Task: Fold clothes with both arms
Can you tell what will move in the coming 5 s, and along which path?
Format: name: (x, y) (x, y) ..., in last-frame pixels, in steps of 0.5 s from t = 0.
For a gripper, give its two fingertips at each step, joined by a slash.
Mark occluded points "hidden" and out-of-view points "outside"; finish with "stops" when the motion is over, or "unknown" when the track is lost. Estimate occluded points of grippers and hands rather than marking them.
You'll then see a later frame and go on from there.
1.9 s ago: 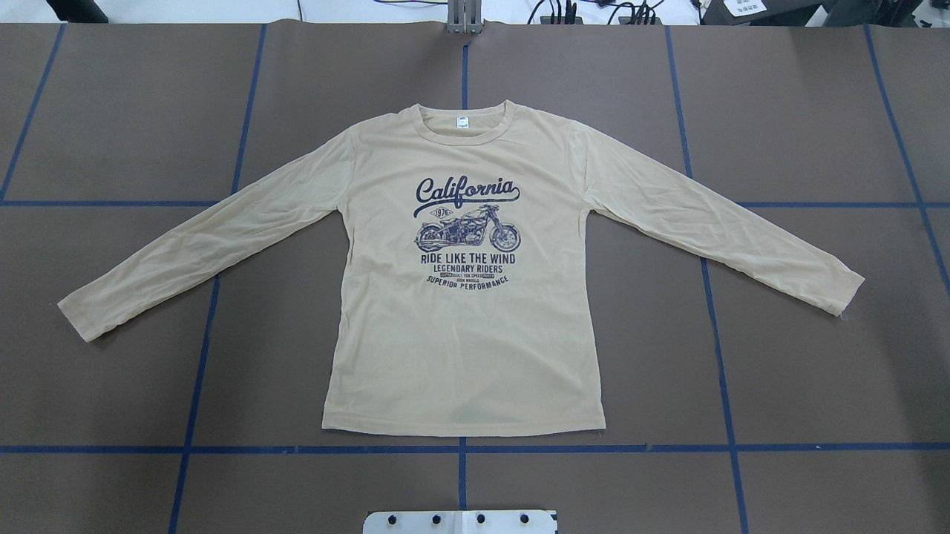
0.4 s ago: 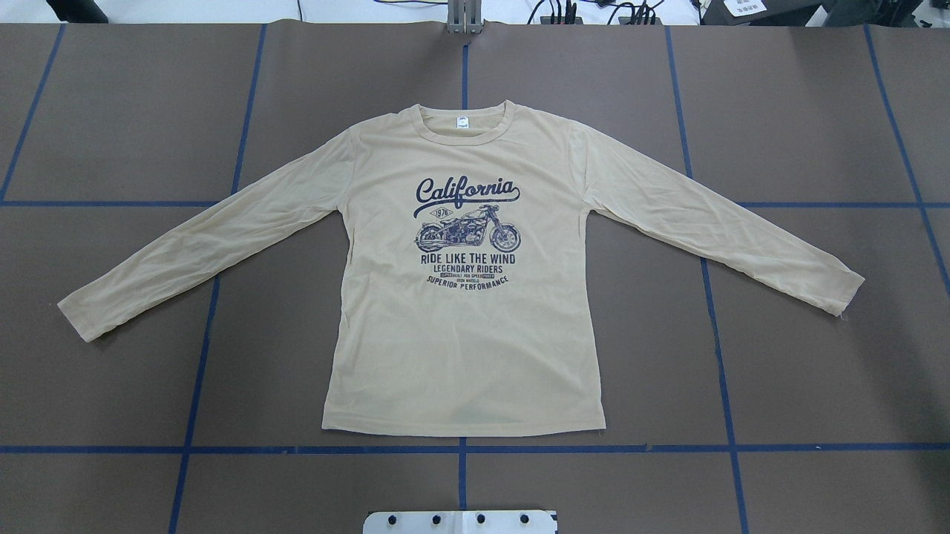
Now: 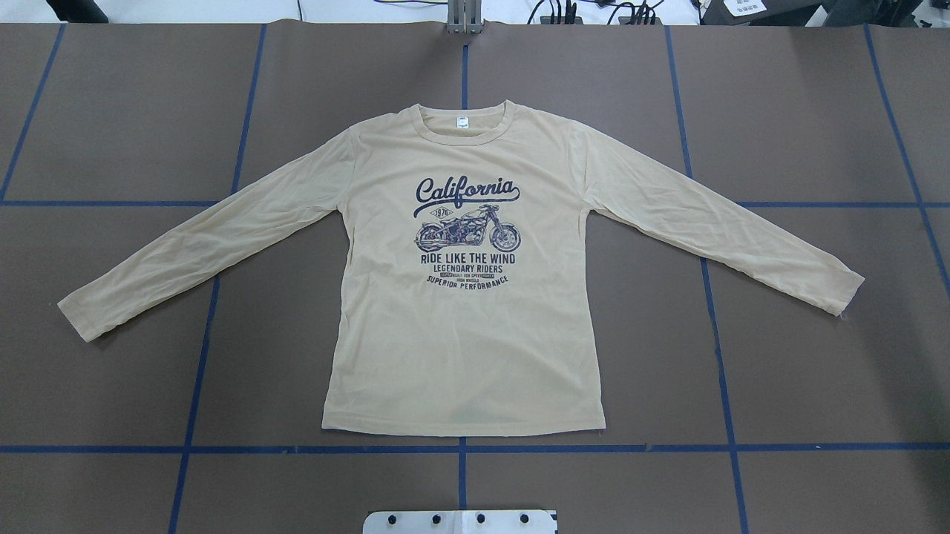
cream long-sleeve shirt: (462, 267) (462, 267) (462, 267) (462, 267) (462, 267) (462, 267) (462, 267) (461, 266) (453, 264) (435, 263) (419, 267)
robot's right gripper: outside outside (902, 268)/outside (851, 282)/(899, 284) (841, 283)/(875, 284) (838, 278)/(870, 278) (845, 277)/(856, 277) (842, 264)/(842, 264) (784, 180)/(784, 180) (614, 129)/(614, 129) (458, 90)/(458, 90)

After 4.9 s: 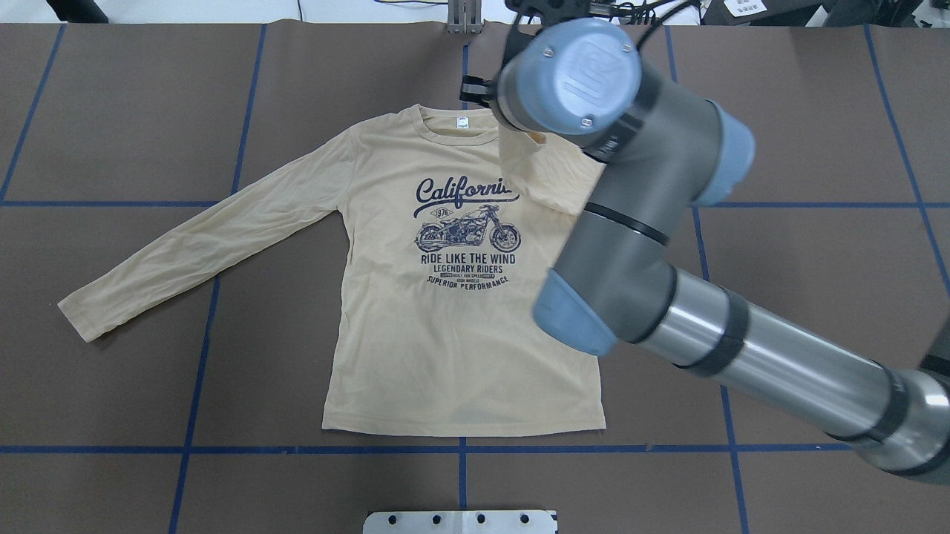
robot's left gripper: outside outside outside outside outside outside/(22, 204) outside/(43, 236) (23, 239)/(67, 265) (42, 268)/(80, 292) (61, 289)/(87, 308) (71, 303)/(75, 306)
robot's right gripper: (497, 103)/(497, 103) (359, 77)/(359, 77) (293, 76)/(315, 84) (261, 43)/(324, 66) (381, 54)/(446, 71) (599, 105)/(668, 104) (821, 153)/(889, 138) outside outside stops

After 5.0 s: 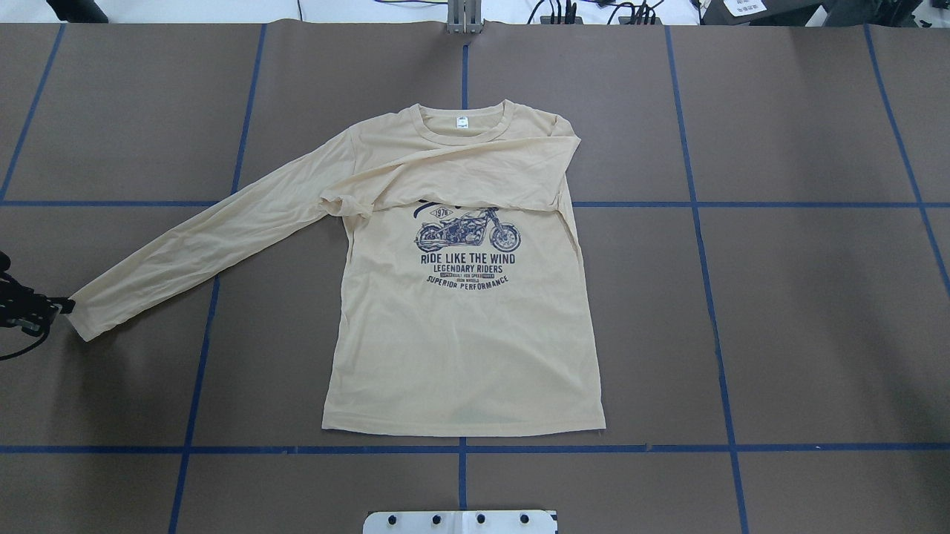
cream long-sleeve shirt: (416, 268) (417, 268) (429, 268) (442, 268) (452, 268) stops
robot's left gripper: (71, 304)/(74, 306) (77, 304)/(78, 304) (141, 244)/(142, 244) (274, 155)/(275, 155) (421, 91)/(422, 91) (508, 119)/(509, 119) (540, 138)/(553, 138) (528, 133)/(584, 139) (436, 170)/(492, 182) (331, 227)/(387, 244) (289, 303)/(347, 316)
robot's right gripper: outside outside outside outside outside outside outside outside (893, 201)/outside (775, 253)/(835, 258) (709, 330)/(771, 338)

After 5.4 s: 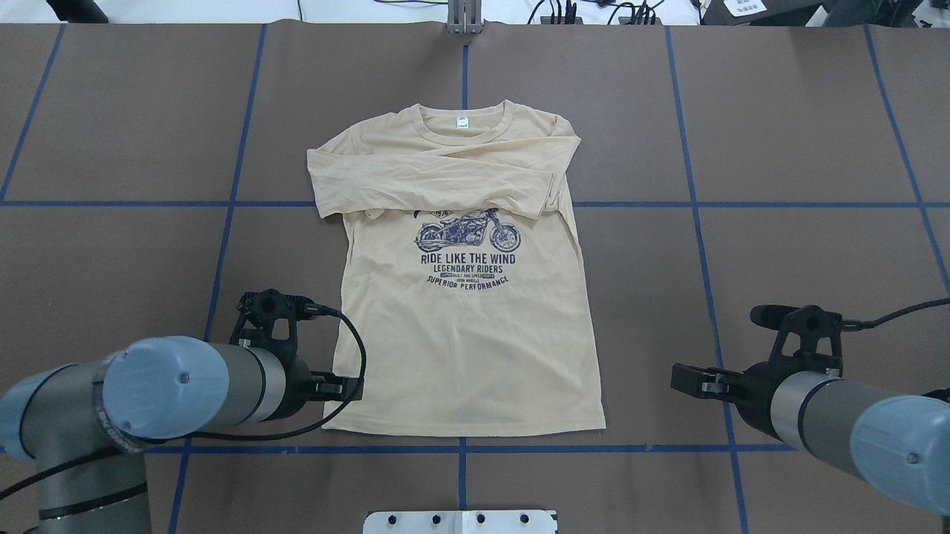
robot's left gripper: (297, 375)/(354, 382) (314, 415)/(351, 415) (317, 419)/(349, 418) (316, 419)/(347, 419) (317, 420)/(345, 420) (319, 420)/(343, 420) (333, 420)/(333, 420) stops
robot's right gripper: (678, 369)/(740, 377) (624, 369)/(684, 378) (615, 366)/(675, 376) (615, 366)/(675, 375) (615, 366)/(675, 376) (615, 365)/(675, 375) (615, 365)/(676, 375) (606, 372)/(665, 383) (578, 394)/(631, 402) (582, 409)/(621, 413) (585, 411)/(616, 414)

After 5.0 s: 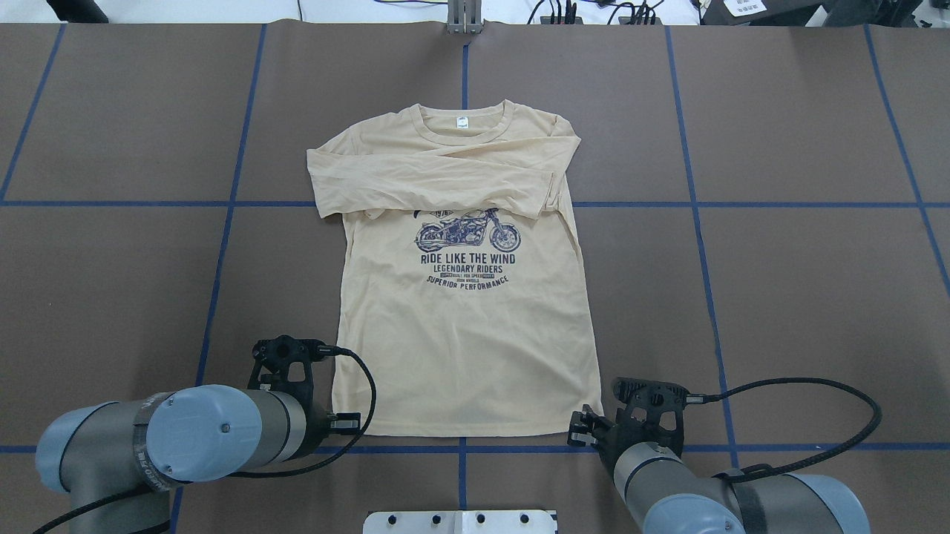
cream long-sleeve shirt: (457, 268) (457, 268) (457, 268) (457, 269) (458, 304) (460, 371) (457, 317) (452, 295) stops
robot's left gripper: (337, 421)/(338, 421) (338, 421)/(338, 421) (337, 421)/(338, 421) (339, 421)/(340, 421) (310, 448)/(311, 448) (270, 496)/(270, 496) (320, 371)/(321, 371) (302, 252)/(303, 252) (317, 223)/(318, 223) (329, 217)/(329, 217) (312, 199)/(343, 208)
robot's right gripper: (585, 411)/(616, 414) (587, 413)/(618, 416) (597, 414)/(601, 414) (594, 407)/(595, 407) (619, 422)/(620, 422) (661, 479)/(661, 479) (623, 347)/(623, 347) (590, 250)/(590, 250) (580, 217)/(580, 217) (577, 208)/(578, 209) (566, 181)/(606, 189)

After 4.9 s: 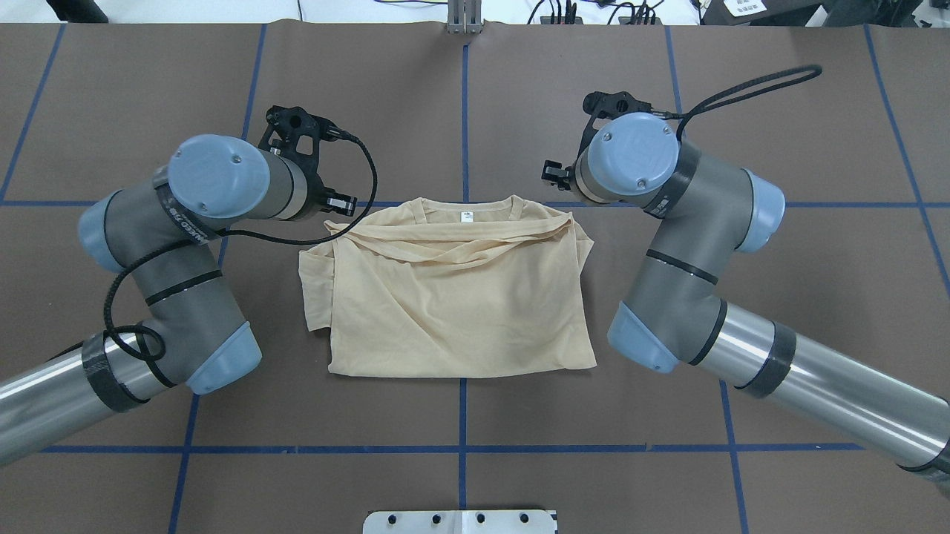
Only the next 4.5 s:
cream long-sleeve shirt: (451, 289) (451, 289) (451, 289) (451, 289) (451, 289) (447, 288) (441, 285) (409, 257) (370, 222) (355, 208)
robot's left gripper: (321, 199)/(341, 204) (272, 229)/(323, 244) (294, 323)/(344, 331) (322, 360)/(357, 366) (331, 367)/(360, 371) (343, 368)/(344, 368) (312, 323)/(313, 323) (270, 198)/(270, 198) (267, 90)/(275, 94) (240, 84)/(281, 107)
robot's right gripper: (565, 187)/(597, 194) (599, 186)/(656, 193) (627, 199)/(685, 203) (627, 200)/(686, 204) (627, 200)/(686, 204) (628, 200)/(687, 205) (628, 200)/(686, 205) (625, 200)/(683, 205) (616, 199)/(674, 204) (524, 193)/(578, 211)

